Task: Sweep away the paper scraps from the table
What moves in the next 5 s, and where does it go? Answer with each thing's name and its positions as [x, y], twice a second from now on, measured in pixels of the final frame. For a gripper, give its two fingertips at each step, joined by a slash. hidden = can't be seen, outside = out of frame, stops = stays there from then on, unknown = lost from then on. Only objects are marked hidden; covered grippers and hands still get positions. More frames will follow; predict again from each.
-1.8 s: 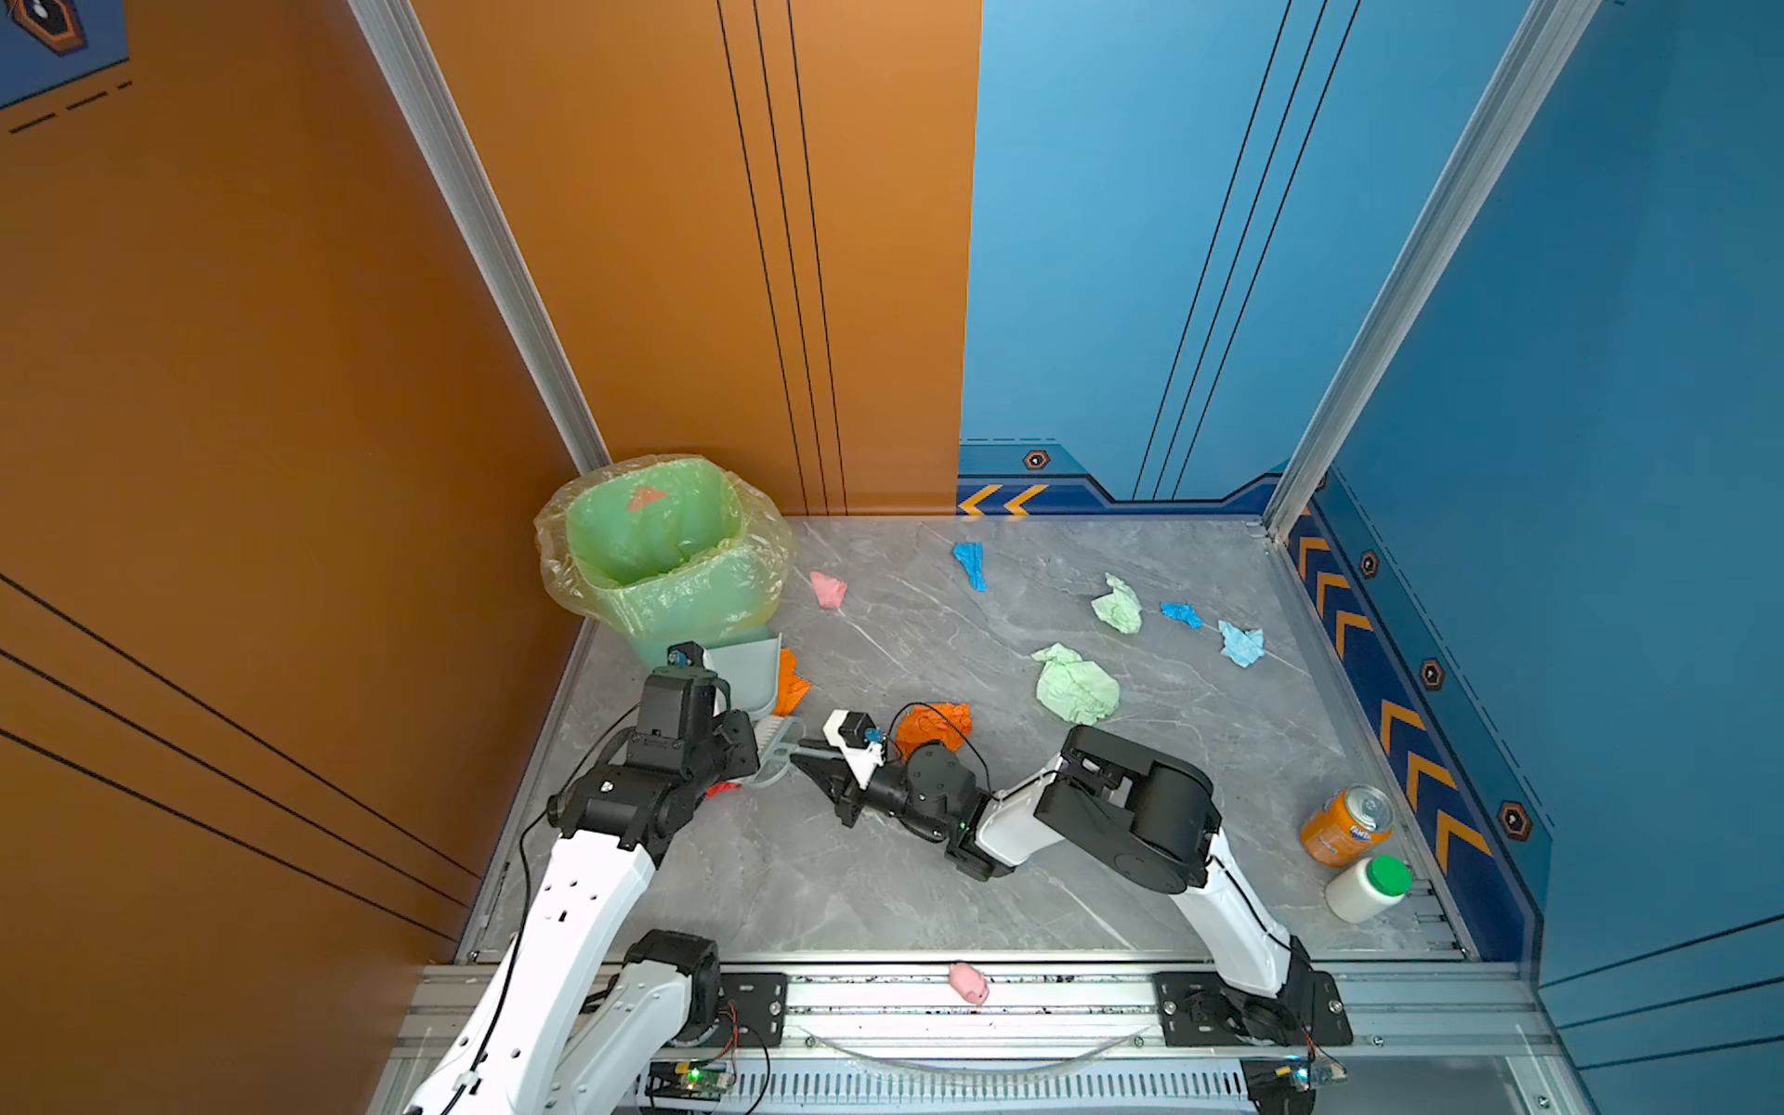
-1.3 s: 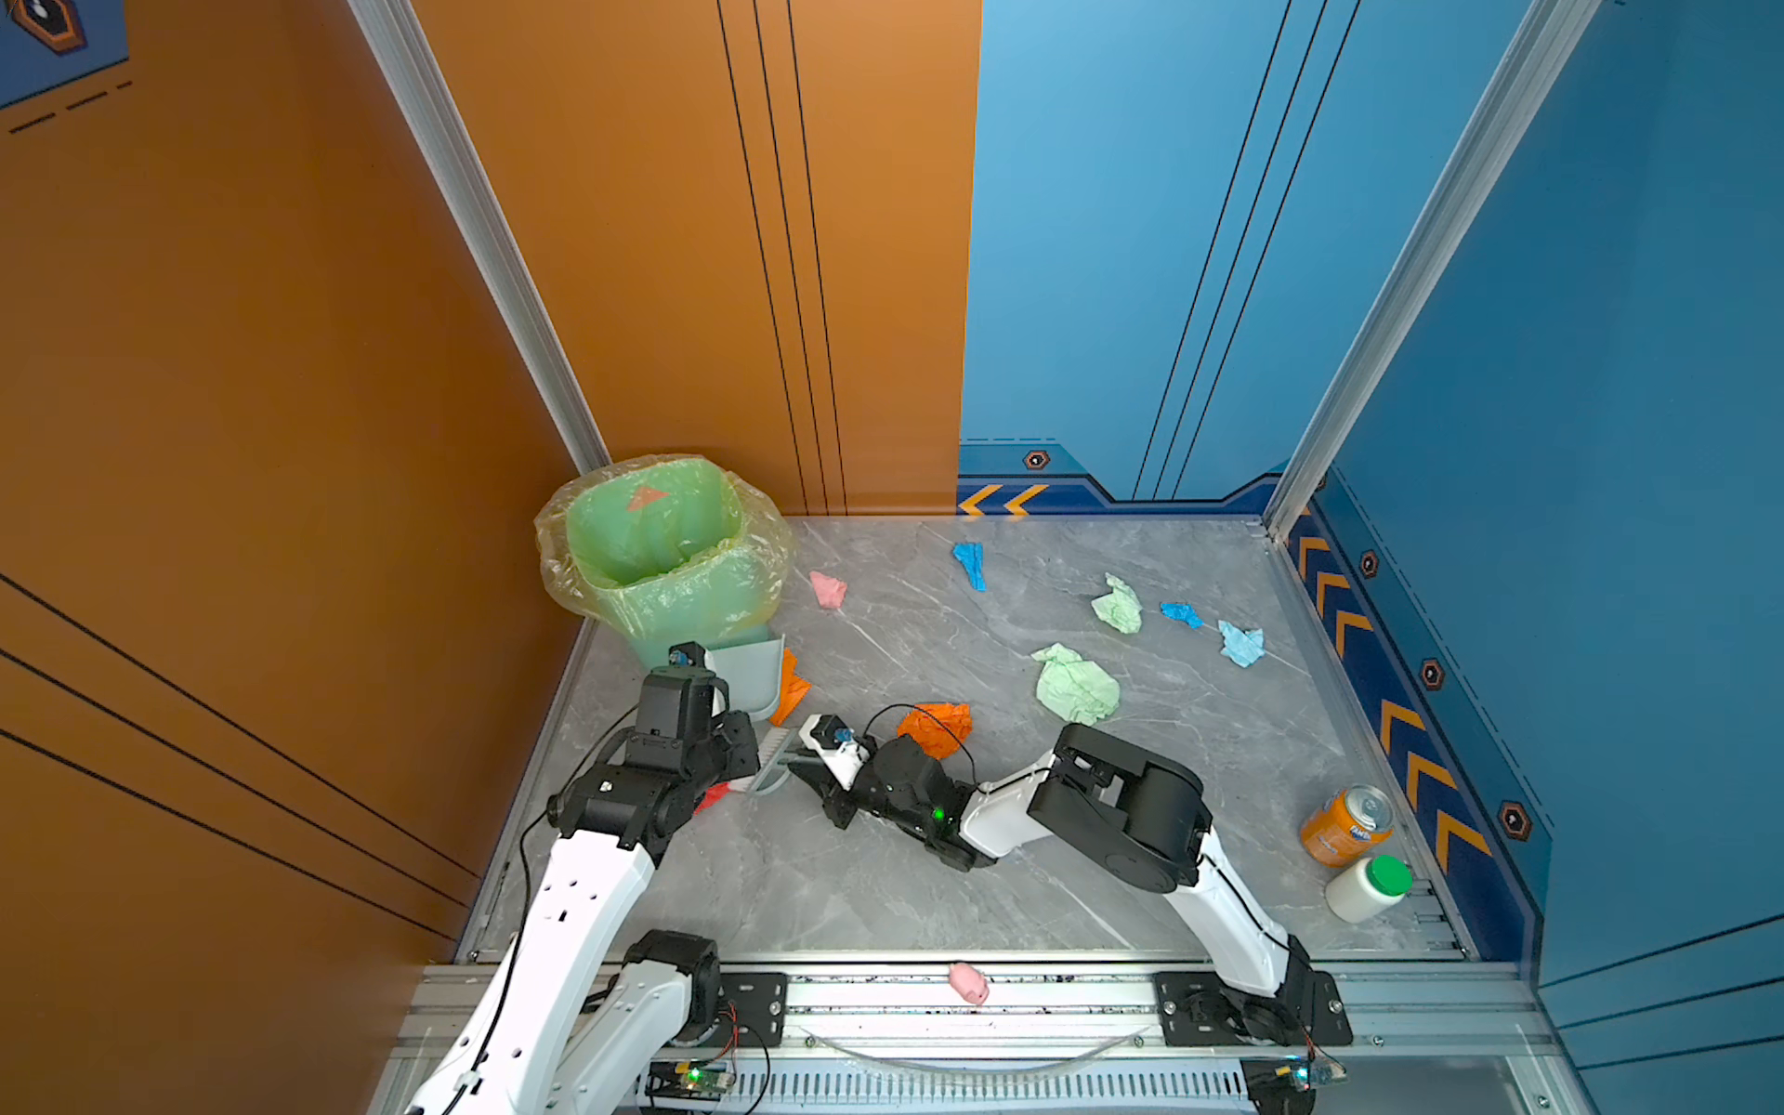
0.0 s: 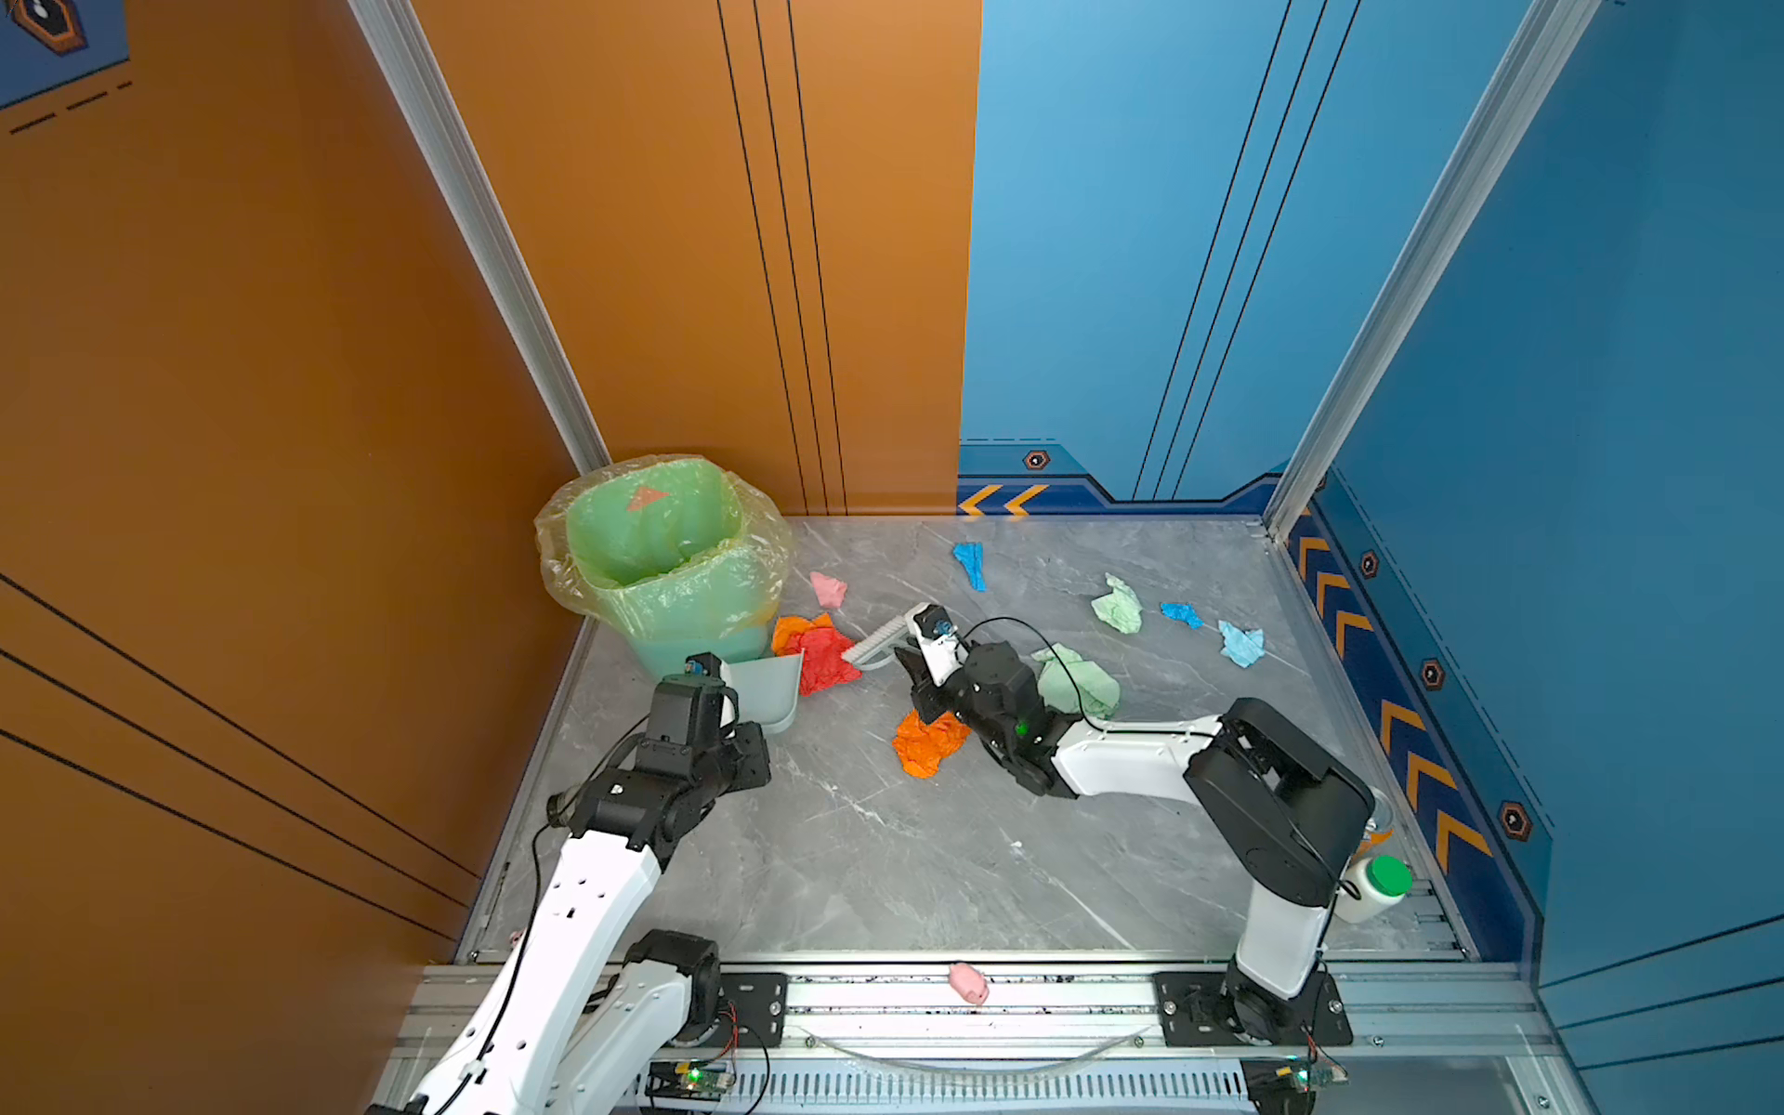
grey-blue dustpan: [758, 697] [806, 728] [817, 741] stops
small grey hand brush: [889, 638] [878, 577] [881, 613] [882, 623] [884, 632] [886, 645] [881, 627] [842, 658] [859, 702] [870, 714] [877, 703]
red crumpled paper: [822, 658] [822, 658] [822, 658] [822, 658] [820, 659] [809, 665] [803, 669] [800, 675] [811, 694] [818, 706] [824, 714]
robot's left gripper: [746, 744]/[758, 742] [787, 772]/[799, 770] [797, 785]/[809, 784] stops
robot's right gripper: [899, 650]/[908, 643] [895, 574]/[904, 569] [892, 603]/[901, 600] [890, 597]/[899, 594] [893, 622]/[902, 618] [879, 646]/[888, 641] [890, 615]/[899, 611] [852, 648]/[860, 642] [871, 693]/[879, 686] [877, 716]/[884, 708] [889, 693]/[896, 686]

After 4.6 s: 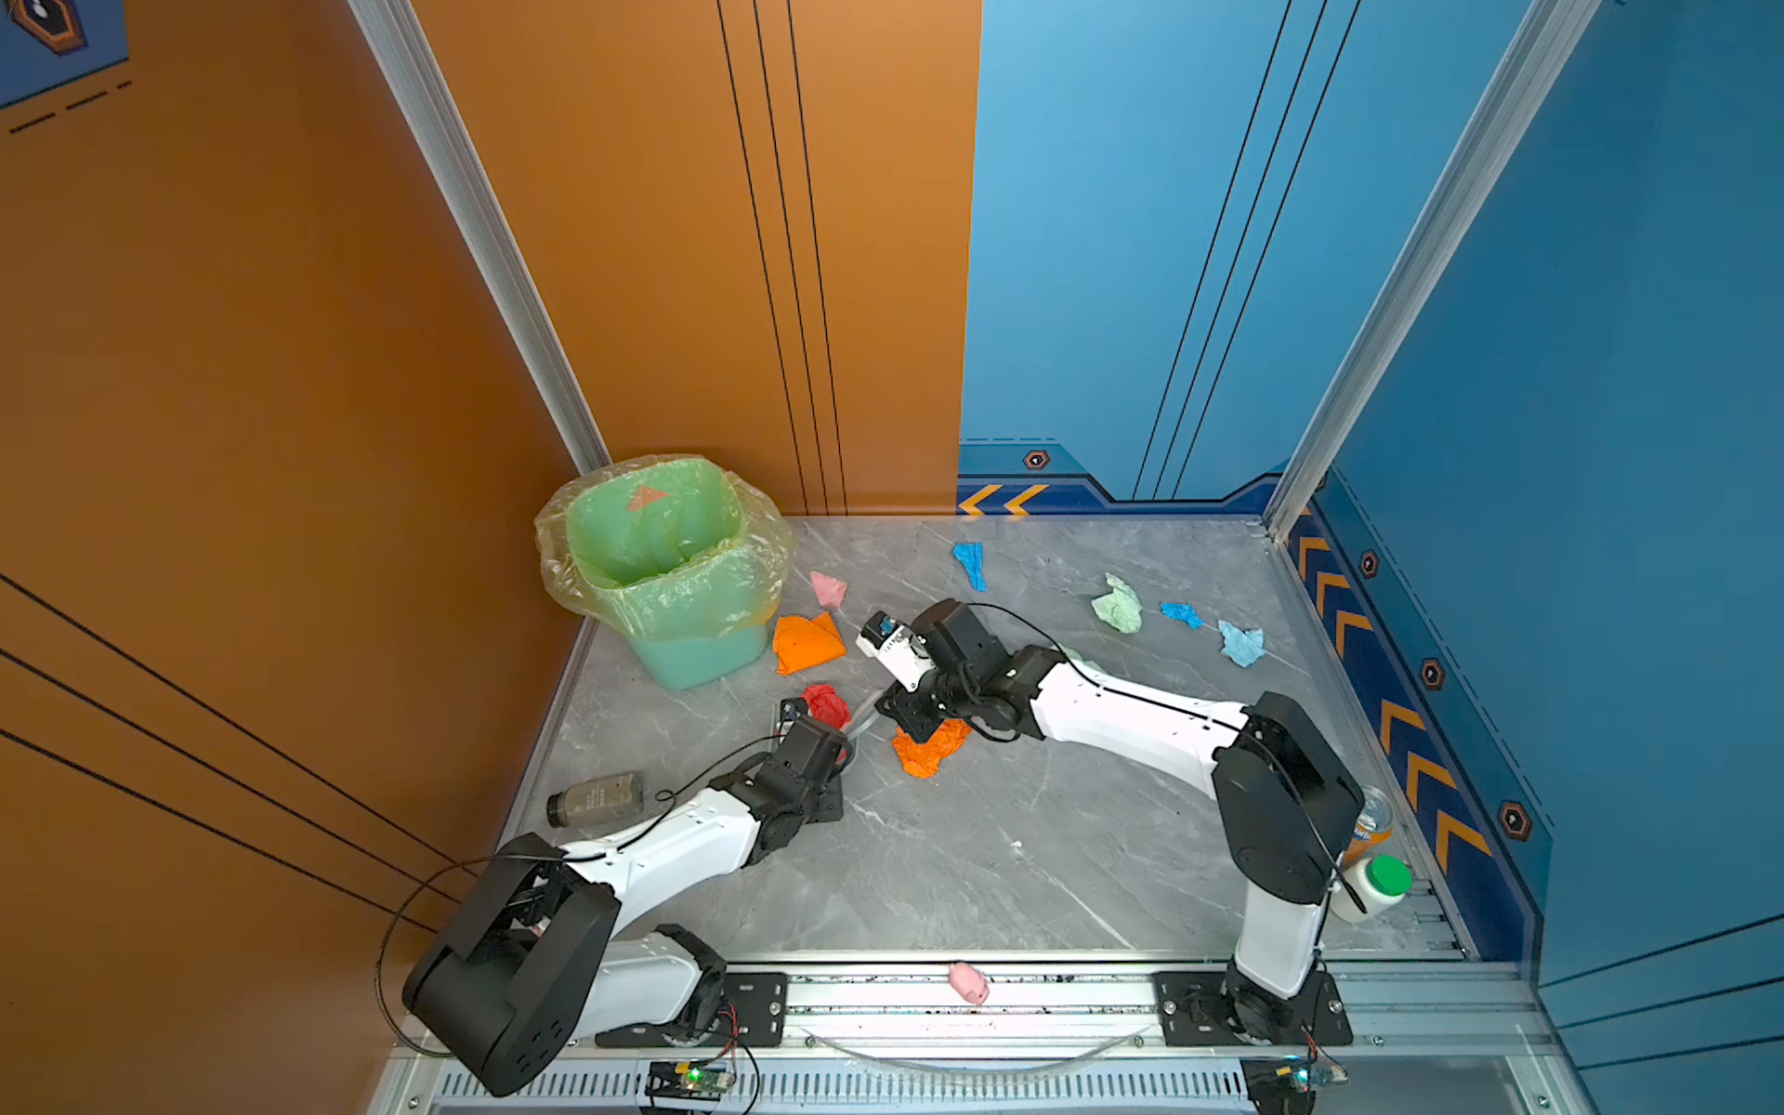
grey-blue dustpan: [825, 739] [820, 741] [807, 708] [812, 648] [770, 559] [691, 505] [662, 491] [638, 484] [609, 480] [595, 482] [596, 487]
small grey hand brush: [873, 714] [878, 700] [926, 650] [956, 637] [959, 641] [956, 648] [954, 649] stops
red crumpled paper: [820, 708] [825, 716] [815, 689] [818, 634] [769, 545] [693, 494] [671, 480] [653, 477] [593, 467] [597, 463] hidden
robot's left gripper: [809, 787]/[821, 786] [804, 789]/[816, 788] [791, 769]/[804, 769] [797, 707]/[810, 707] [755, 617]/[771, 616] [684, 568]/[700, 564] [651, 546]/[665, 543] [620, 528]/[636, 528] [589, 536]/[604, 540] [576, 532]/[590, 540] [578, 525]/[590, 535]
robot's right gripper: [879, 707]/[887, 699] [892, 691]/[899, 684] [938, 640]/[947, 634] [978, 630]/[987, 625] [978, 632]/[987, 628] [977, 641]/[986, 636] [975, 642]/[984, 637] stops

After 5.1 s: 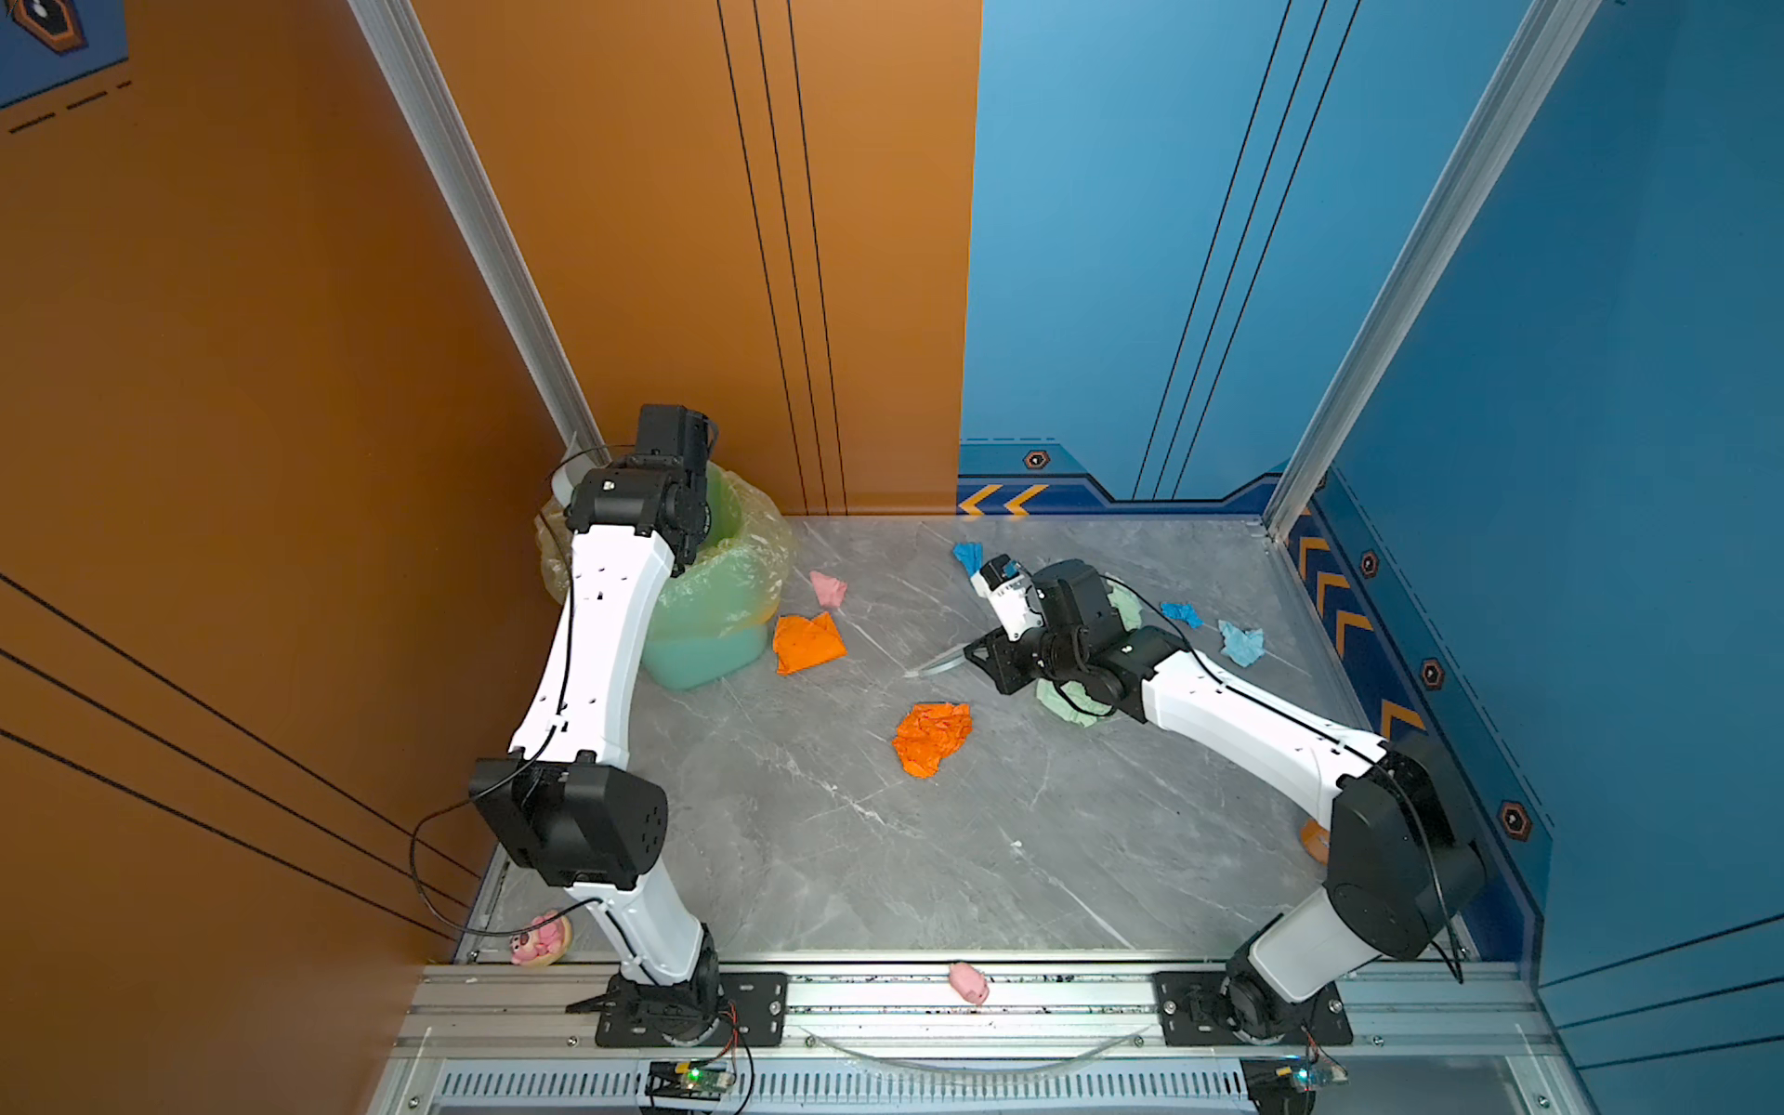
grey-blue dustpan: [597, 488] [602, 482] [690, 515] [783, 605] [817, 688] [815, 739] stops
small grey hand brush: [948, 661] [948, 661] [945, 652] [935, 606] [925, 563] [902, 567] [860, 603] [833, 636] [838, 653] [847, 678] [847, 693]
robot's left gripper: [578, 525]/[589, 535] [587, 523]/[601, 531] [648, 558]/[665, 560] [758, 653]/[771, 655] [792, 729]/[805, 730] [792, 778]/[805, 777] [780, 795]/[792, 793] [775, 798]/[787, 796] [776, 799]/[788, 796] [779, 796]/[791, 793] [785, 787]/[797, 785]
robot's right gripper: [968, 652]/[976, 648] [969, 653]/[977, 648] [967, 650]/[976, 645] [955, 602]/[965, 598] [945, 562]/[954, 559] [916, 564]/[926, 562] [871, 604]/[880, 600] [846, 629]/[854, 625] [849, 651]/[857, 645] [863, 683]/[870, 676] [866, 688]/[873, 681]

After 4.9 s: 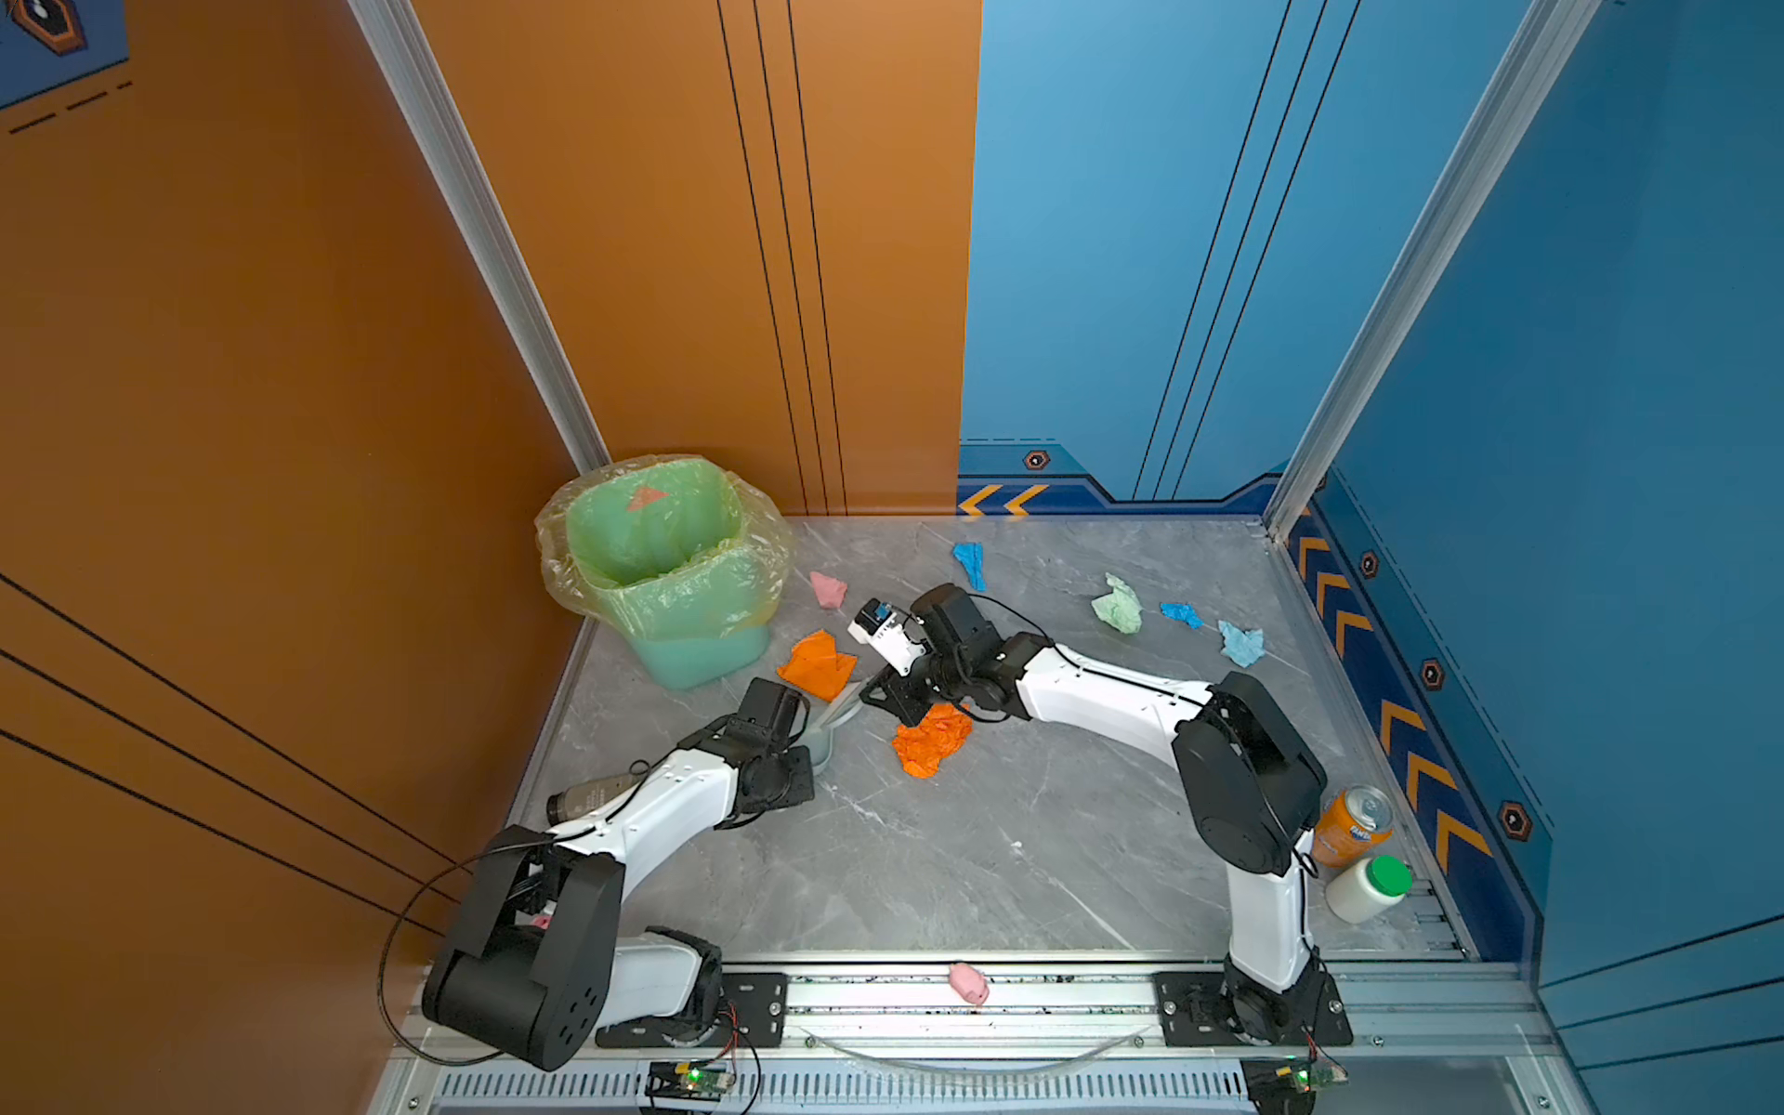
grey-blue dustpan: [800, 739] [815, 741] [822, 733] [822, 733] [822, 733] [822, 733] [821, 733] [814, 735] [802, 729] [796, 719] [807, 689]
small grey hand brush: [845, 705] [855, 645] [864, 655] [873, 681] [869, 632] [849, 659] [854, 687] [865, 687] [880, 647] [895, 625] [918, 612]
flat orange paper scrap: [817, 666] [817, 666] [814, 672] [819, 688] [820, 691] [817, 700] [815, 704] [806, 705] [794, 696] [785, 685] [798, 657]
robot's left gripper: [784, 787]/[796, 785] [796, 789]/[809, 788] [803, 784]/[815, 784] [804, 783]/[816, 782] [804, 783]/[816, 782] [804, 783]/[816, 782] [804, 783]/[815, 782] [796, 778]/[808, 777] [783, 769]/[795, 768] [777, 767]/[790, 766] [783, 746]/[796, 746]
robot's right gripper: [864, 696]/[871, 689] [867, 616]/[875, 610] [881, 649]/[889, 642] [897, 676]/[904, 668] [891, 637]/[899, 630] [858, 655]/[865, 648] [876, 700]/[883, 693] [878, 690]/[885, 682] [903, 638]/[911, 631] [913, 624]/[921, 617] [936, 617]/[944, 611]

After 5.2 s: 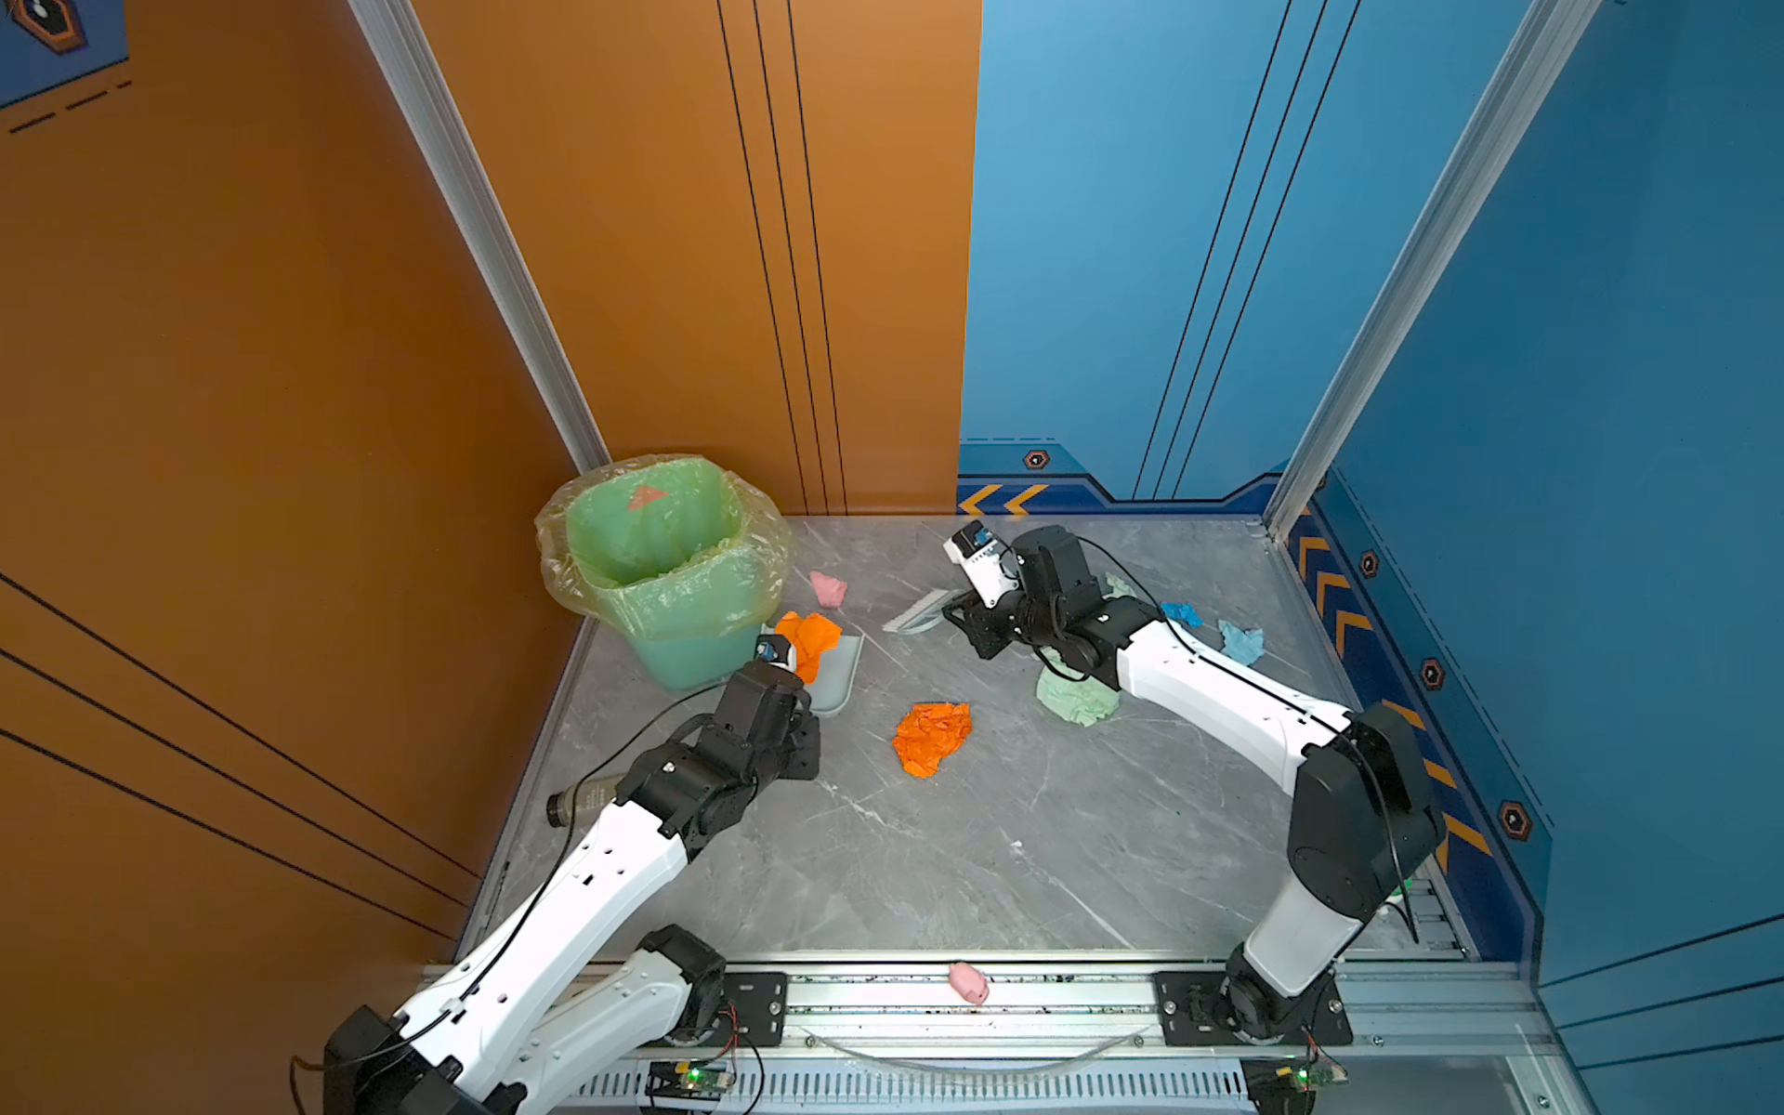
grey-blue dustpan: [814, 675] [822, 622] [812, 572] [759, 535] [704, 507] [700, 479] [680, 458] [670, 449] [699, 466] [780, 516] [811, 610]
small grey hand brush: [928, 608] [939, 610] [940, 614] [942, 619] [942, 619] [942, 619] [942, 619] [943, 619] [952, 651] [970, 733] [942, 769]
flat orange paper scrap: [806, 644] [817, 602] [811, 561] [754, 525] [698, 502] [677, 477] [658, 463] hidden hidden hidden hidden
robot's left gripper: [792, 725]/[805, 725] [795, 675]/[809, 676] [787, 627]/[802, 629] [741, 589]/[755, 588] [690, 566]/[702, 561] [703, 532]/[708, 523] [690, 512]/[690, 503] [684, 499]/[682, 489] [690, 506]/[691, 497] [781, 571]/[793, 569] [793, 662]/[807, 663]
robot's right gripper: [946, 612]/[954, 605] [956, 612]/[965, 606] [958, 615]/[966, 609] [960, 620]/[968, 614] [960, 619]/[968, 613] [960, 619]/[968, 613] [960, 619]/[968, 613] [962, 624]/[970, 617] [970, 633]/[978, 627] [983, 716]/[990, 708] [955, 753]/[962, 745]

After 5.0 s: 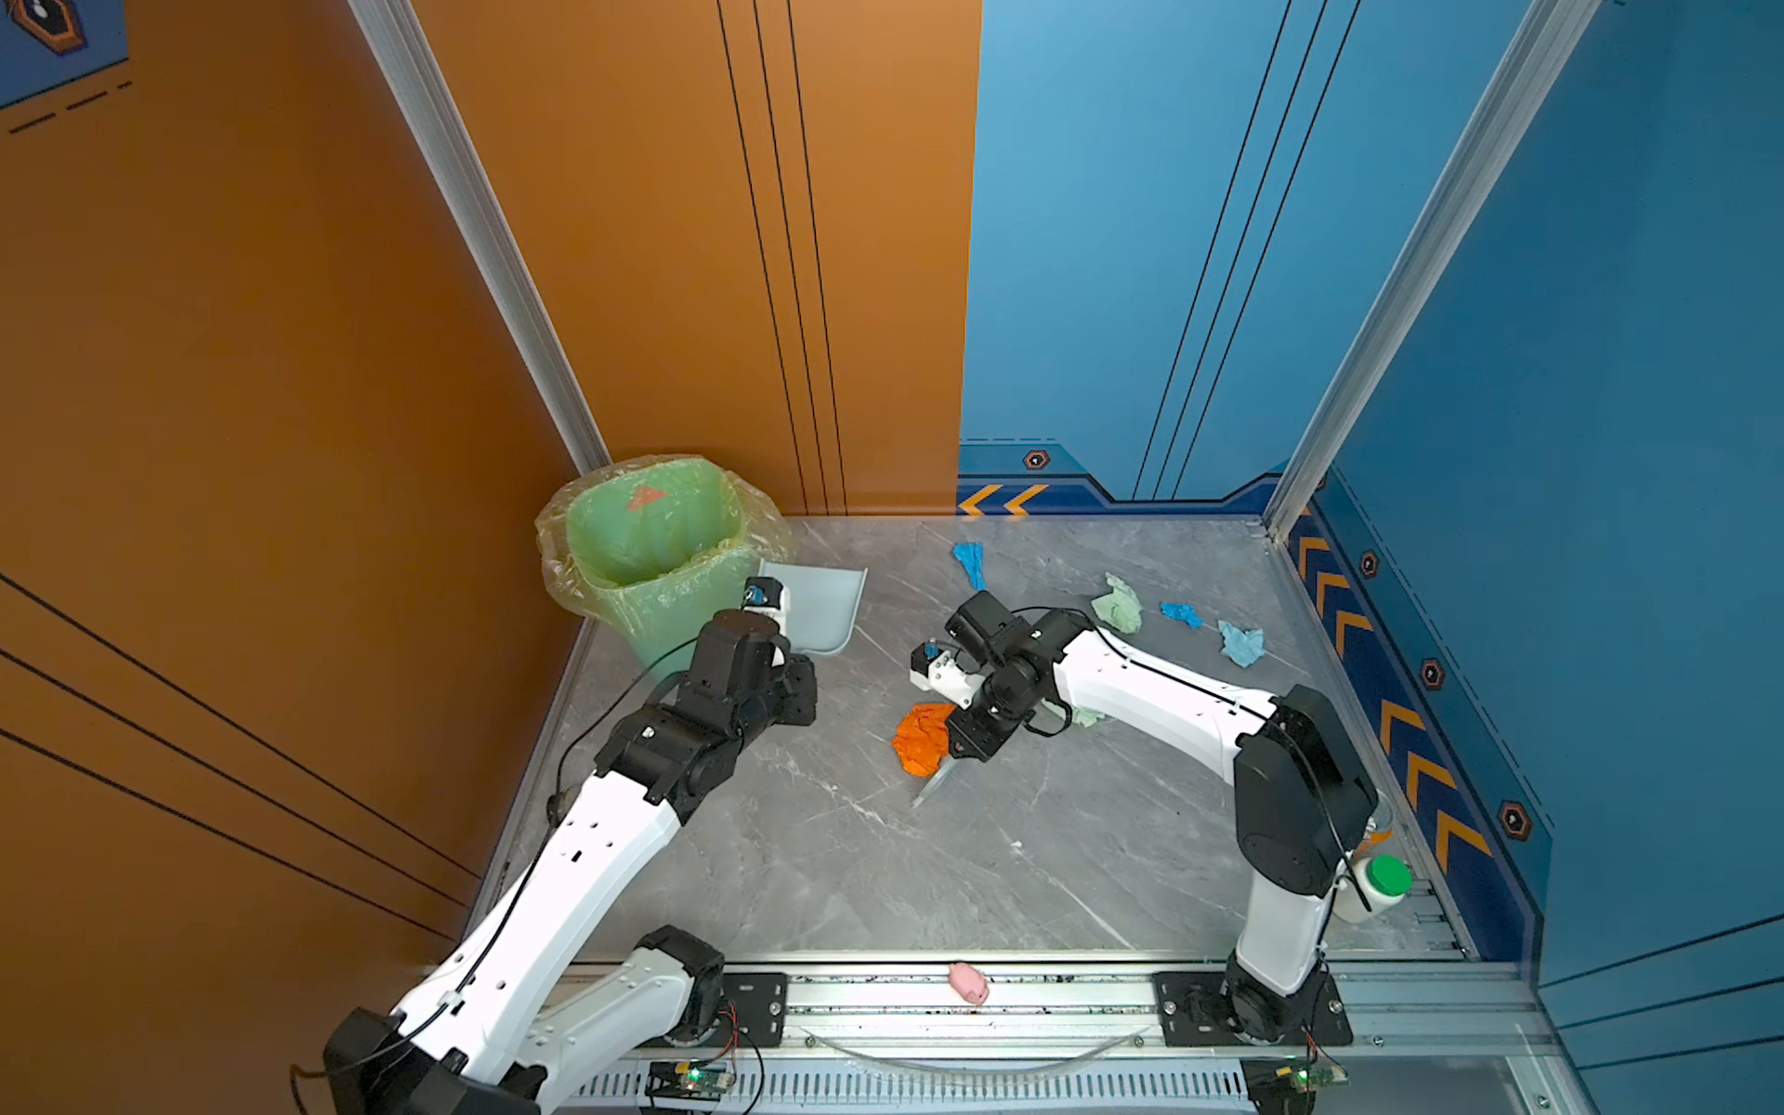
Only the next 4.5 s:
grey-blue dustpan: [811, 610] [797, 666] [804, 696] [809, 709] [814, 717] stops
small grey hand brush: [942, 769] [942, 658] [917, 570] [886, 560] [855, 571] [837, 594] [845, 630] [858, 654] [850, 636] [853, 677]
crumpled orange paper ball: [926, 736] [900, 644] [900, 644] [900, 644] [900, 644] [901, 645] [906, 648] [911, 649] [911, 649] hidden
pink paper scrap: hidden [828, 591] [828, 591] [828, 591] [828, 591] [825, 592] [818, 615] [820, 666] [822, 669] hidden
robot's left gripper: [793, 662]/[806, 663] [774, 718]/[788, 718] [783, 741]/[796, 741] [788, 765]/[801, 764] stops
robot's right gripper: [955, 753]/[962, 745] [953, 653]/[961, 648] [927, 572]/[936, 567] [901, 566]/[910, 562] [858, 574]/[867, 570] [854, 610]/[863, 604] [859, 632]/[866, 626] [874, 647]/[881, 640] [866, 623]/[874, 616] [871, 679]/[877, 670]

